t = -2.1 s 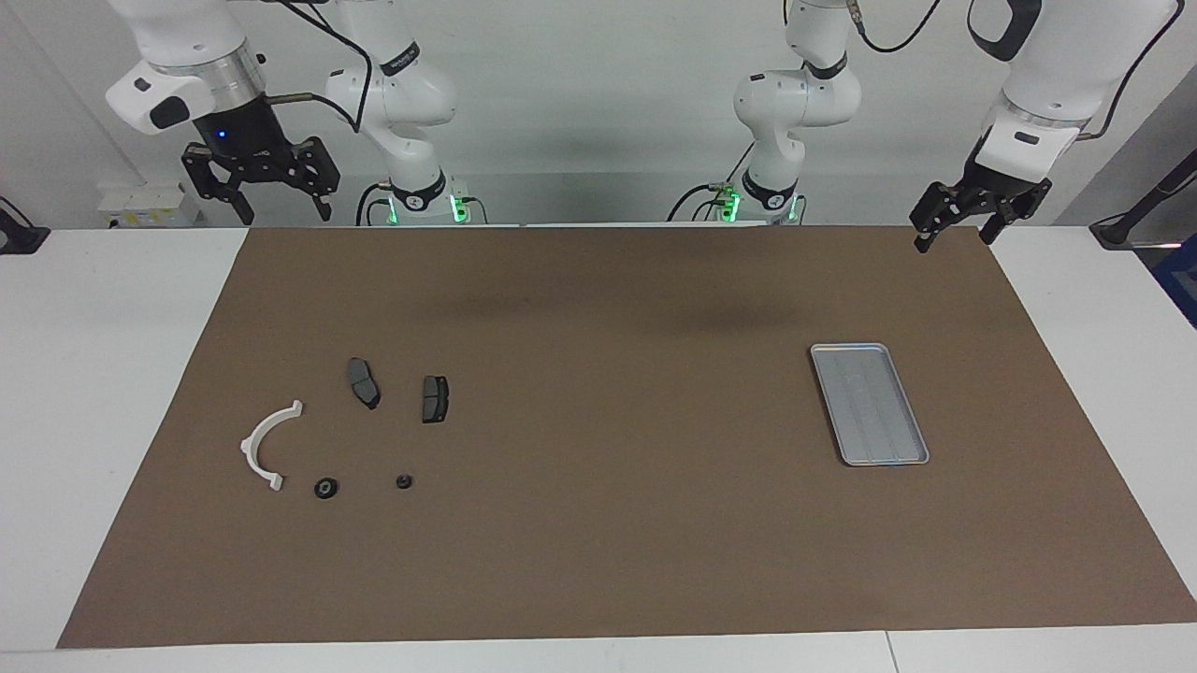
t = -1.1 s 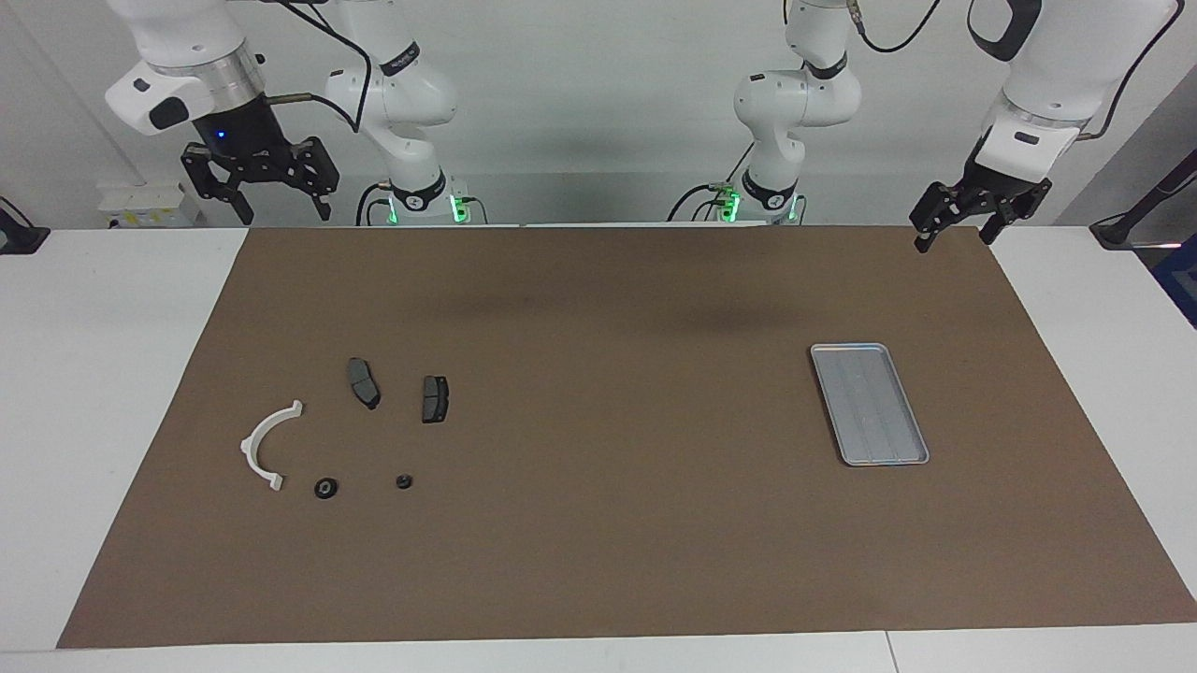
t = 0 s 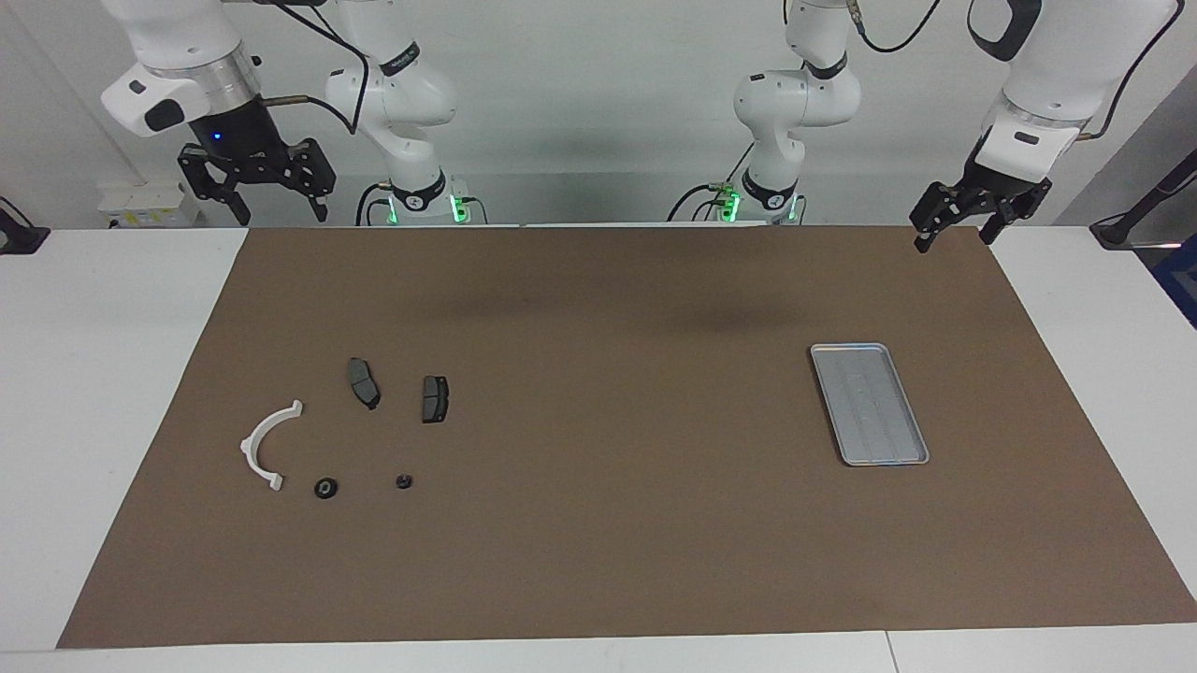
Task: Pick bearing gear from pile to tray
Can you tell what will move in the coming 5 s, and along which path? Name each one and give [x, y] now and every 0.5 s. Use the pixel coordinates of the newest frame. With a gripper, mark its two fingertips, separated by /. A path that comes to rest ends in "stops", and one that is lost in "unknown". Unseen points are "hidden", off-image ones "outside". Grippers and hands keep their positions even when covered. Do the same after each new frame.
robot's right gripper: [249, 220]/[320, 217] [261, 263]/[330, 259] [285, 330]/[346, 332] [282, 384]/[340, 388] [286, 418]/[340, 425] [284, 438]/[337, 448] [289, 466]/[341, 479] [302, 470]/[352, 484] [299, 474]/[348, 489] [307, 478]/[350, 493] [307, 480]/[349, 496]

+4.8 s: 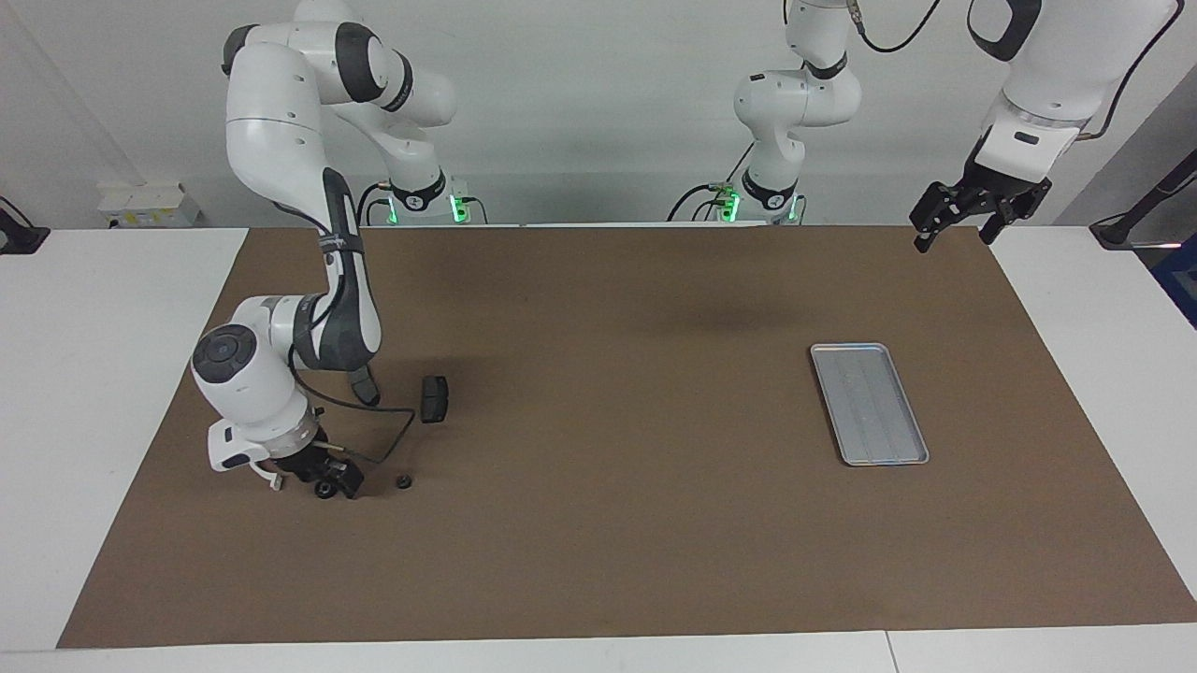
large black bearing gear: [325, 488] [325, 488] [325, 488] [325, 488] [325, 472] [322, 434] [333, 364] [415, 307] [511, 285] [565, 302] [584, 319]
robot's left gripper: [925, 247]/[985, 238] [925, 247]/[985, 238] [925, 247]/[985, 238] [923, 244]/[983, 235] [928, 218]/[980, 201] [926, 210]/[976, 192] [928, 207]/[977, 188] [933, 214]/[981, 195] [922, 235]/[970, 218] [911, 234]/[964, 225] [903, 233]/[956, 226]
robot's right gripper: [307, 478]/[350, 494] [309, 483]/[345, 496] [314, 488]/[334, 496] [316, 489]/[333, 495] [319, 479]/[338, 484] [303, 435]/[325, 439] [314, 357]/[339, 358] [403, 308]/[427, 311] [496, 282]/[518, 288] [555, 297]/[575, 304] [579, 326]/[597, 333]

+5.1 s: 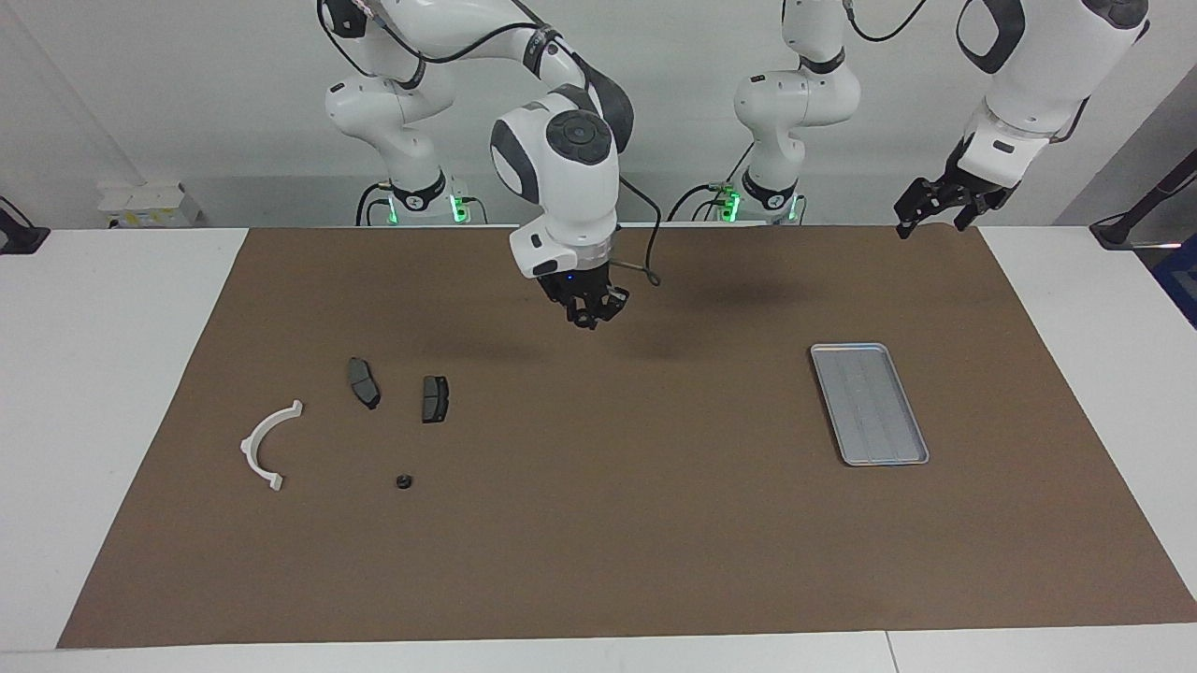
large black bearing gear: [585, 322] [604, 346] [616, 363] [621, 372] stops
robot's left gripper: [902, 233]/[956, 226] [901, 233]/[956, 227] [899, 235]/[955, 230] [897, 235]/[954, 230] [897, 235]/[954, 230] [899, 236]/[956, 231] [901, 238]/[953, 234] [898, 244]/[928, 241] [817, 252]/[853, 247] [733, 291]/[767, 286] [649, 314]/[682, 309]
robot's right gripper: [581, 329]/[599, 336] [590, 344]/[608, 350] [607, 366]/[624, 372] [614, 376]/[630, 382] [608, 374]/[636, 385] [563, 366]/[611, 388] [469, 348]/[525, 367] [376, 354]/[438, 366] [332, 383]/[393, 392] [339, 423]/[398, 432] [353, 445]/[409, 454]

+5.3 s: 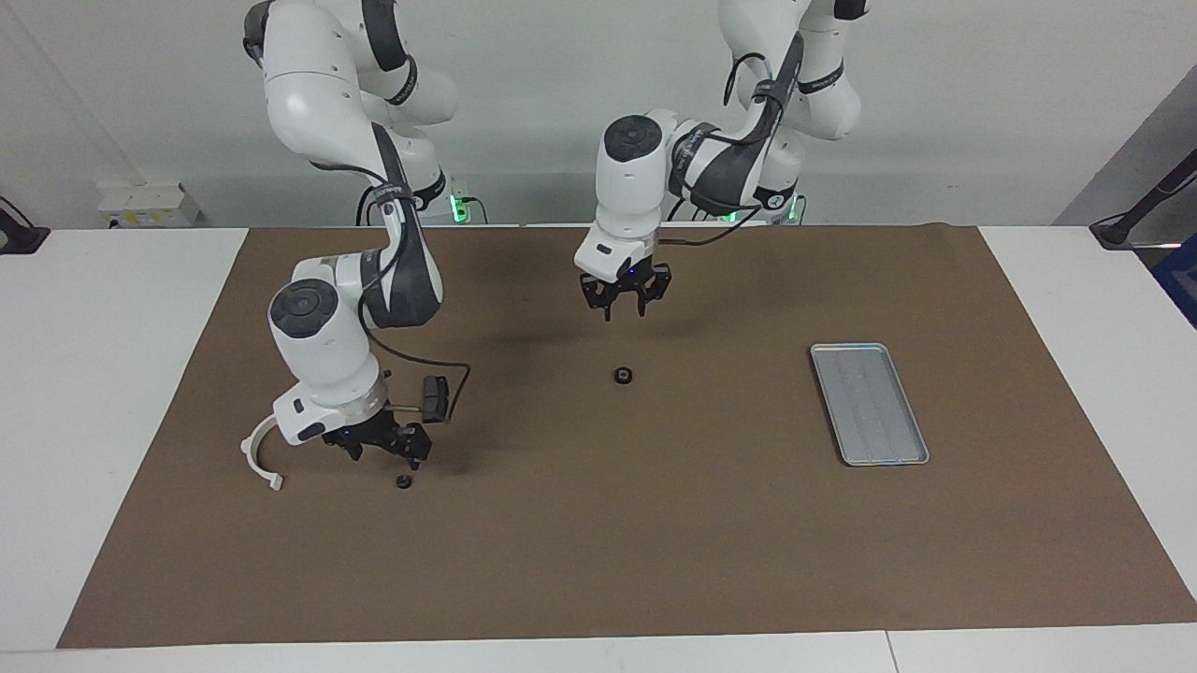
small black bearing gear: [404, 480] [404, 480] [404, 480] [404, 480] [404, 480] [403, 480] [399, 475] [384, 454] [372, 414] [366, 392] [366, 389]
robot's left gripper: [609, 318]/[641, 314] [592, 345]/[623, 340] [604, 361]/[635, 356] [612, 369]/[643, 364] [609, 374]/[640, 369] stops
robot's right gripper: [360, 456]/[414, 465] [372, 470]/[421, 480] [378, 477]/[424, 487] [382, 476]/[422, 488] [388, 480]/[412, 487] [393, 482]/[405, 485] [387, 473]/[400, 477] [371, 446]/[385, 449] [358, 411]/[372, 414] [353, 388]/[368, 391] [353, 387]/[368, 389]

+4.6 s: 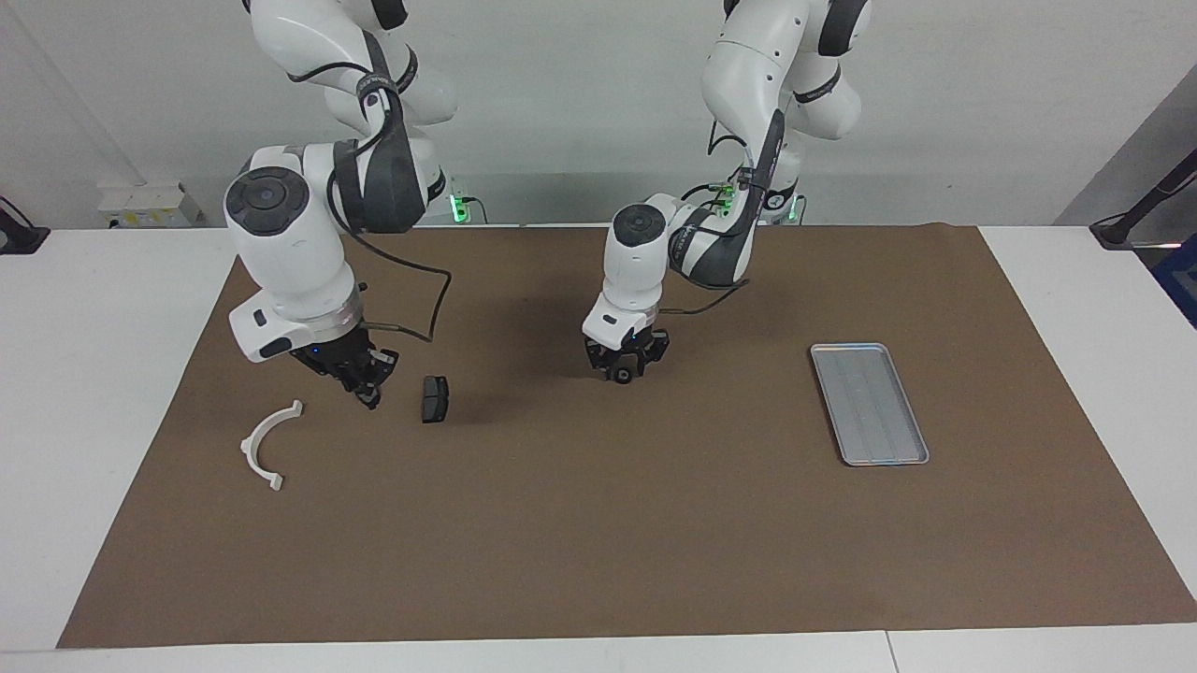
large black bearing gear: [623, 376] [623, 376] [623, 376] [625, 375] [692, 373] [835, 370] [937, 362] [924, 360] [872, 365] [851, 365] [836, 366]
small black bearing gear: [365, 389] [366, 389] [367, 389] [377, 385] [381, 383] [378, 384] [377, 384] [376, 383] [388, 382] [434, 373] [509, 346]
robot's left gripper: [607, 378]/[637, 374] [609, 379]/[635, 375] [612, 379]/[631, 377] [616, 379]/[634, 376] [664, 386]/[683, 382] [845, 374]/[864, 368] [948, 361]/[967, 356] [902, 364]/[920, 361] [860, 371]/[877, 368] [843, 369]/[860, 366] [832, 368]/[848, 365]
robot's right gripper: [353, 387]/[368, 390] [353, 386]/[368, 389] [364, 385]/[379, 388] [376, 383]/[388, 386] [377, 382]/[390, 385] [364, 385]/[379, 387] [362, 385]/[379, 386] [369, 384]/[385, 384] [381, 381]/[397, 382] [434, 369]/[449, 371] [523, 333]/[536, 338]

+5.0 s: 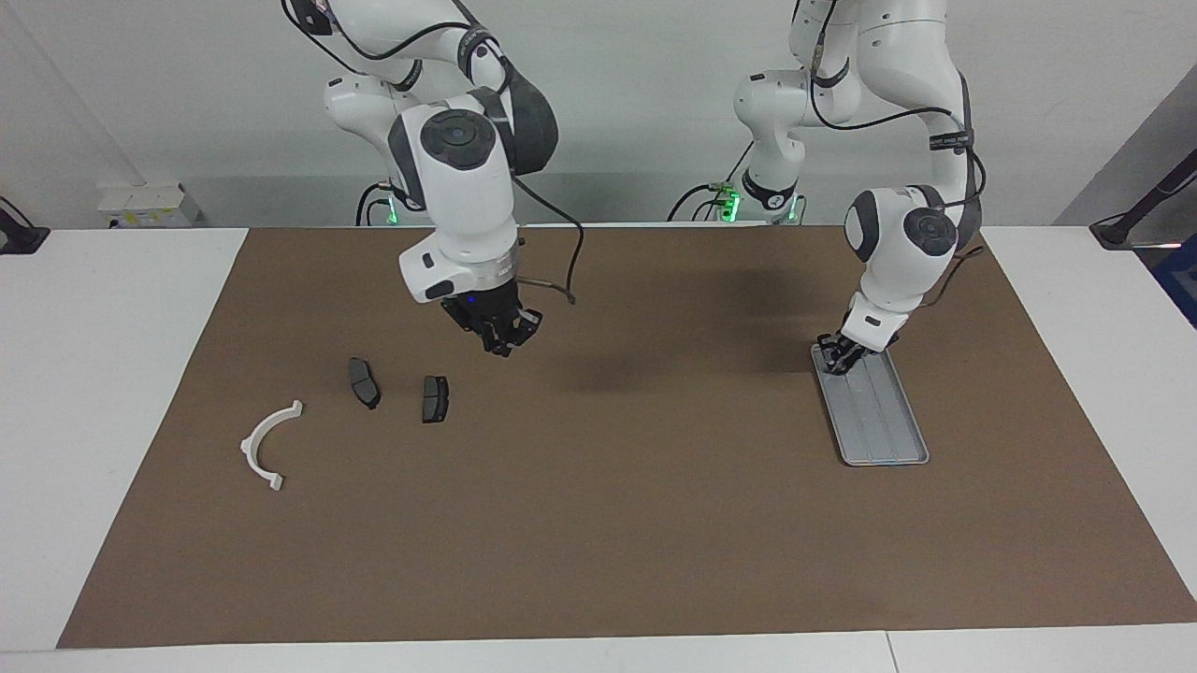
small black bearing gear: [501, 350] [583, 308] [596, 300] [605, 310] [610, 327] [607, 334] [606, 346] stops
robot's left gripper: [832, 368]/[849, 365] [831, 367]/[847, 365] [831, 367]/[848, 365] [837, 368]/[854, 365] [840, 367]/[856, 365] [833, 365]/[869, 361] [839, 364]/[877, 359] [855, 361]/[894, 356] [852, 367]/[892, 351] [840, 374]/[872, 349] [764, 367]/[801, 346]
robot's right gripper: [515, 337]/[528, 342] [576, 303]/[588, 310] [588, 294]/[600, 300] [597, 304]/[609, 310] [602, 331]/[613, 337] [596, 336]/[607, 341] [600, 351]/[610, 356] [600, 357]/[610, 362] [596, 355]/[614, 364] [584, 329]/[627, 354] [571, 289]/[618, 314]

